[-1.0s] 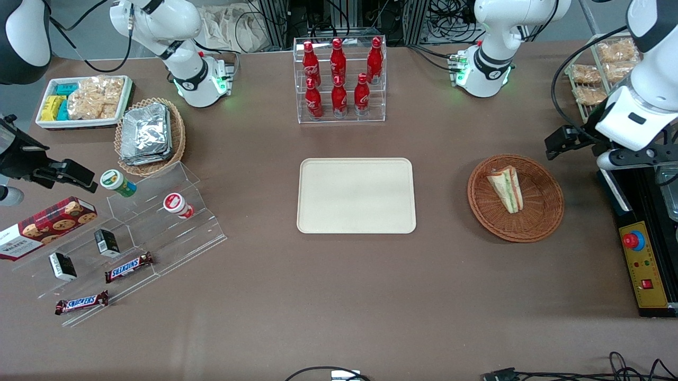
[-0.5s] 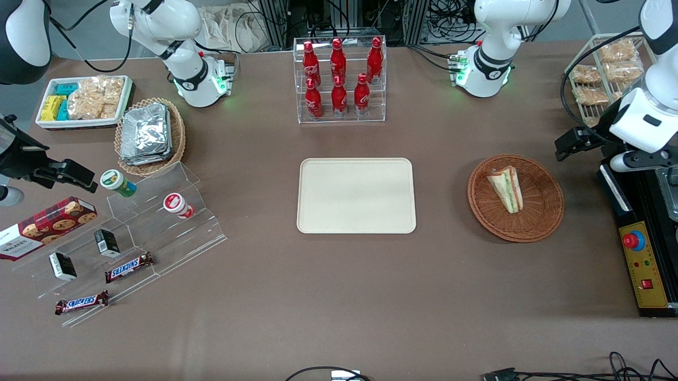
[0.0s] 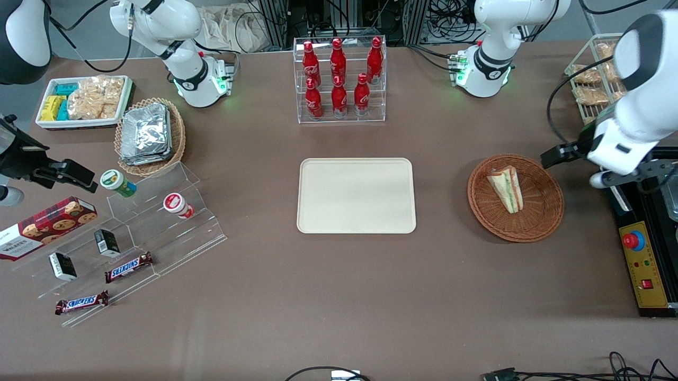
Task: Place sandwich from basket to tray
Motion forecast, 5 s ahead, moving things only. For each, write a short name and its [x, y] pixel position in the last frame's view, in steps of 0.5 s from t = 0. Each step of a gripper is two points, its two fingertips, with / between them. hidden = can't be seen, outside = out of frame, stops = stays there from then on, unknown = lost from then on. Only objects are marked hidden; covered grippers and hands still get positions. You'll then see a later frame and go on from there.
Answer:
wrapped triangular sandwich: [506, 188] [506, 188] [506, 188] [506, 188] [515, 182] [545, 158] [516, 144] [427, 149] [397, 173] [396, 190] [399, 197]
gripper: [546, 165]/[582, 155] [514, 174]/[541, 160] [497, 182]/[520, 170] [495, 185]/[513, 176] [504, 181]/[512, 177] [542, 147]/[549, 144] [538, 125]/[546, 123] [409, 121]/[417, 119] [386, 151]/[393, 150] [390, 174]/[396, 174] [396, 183]/[401, 183]

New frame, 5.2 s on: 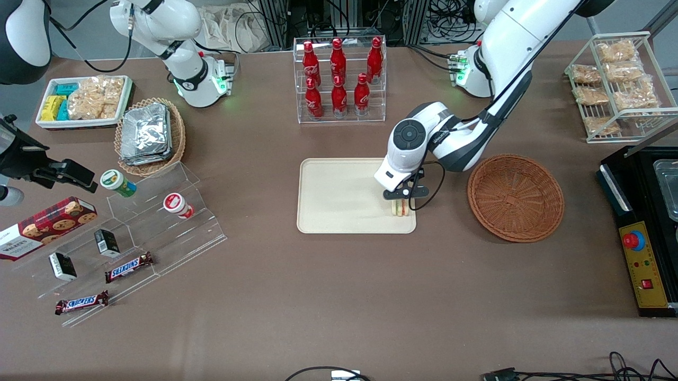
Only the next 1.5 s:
gripper: [395, 184]/[402, 183] [394, 186]/[421, 182] [445, 167]/[482, 161] [547, 151]/[586, 142]

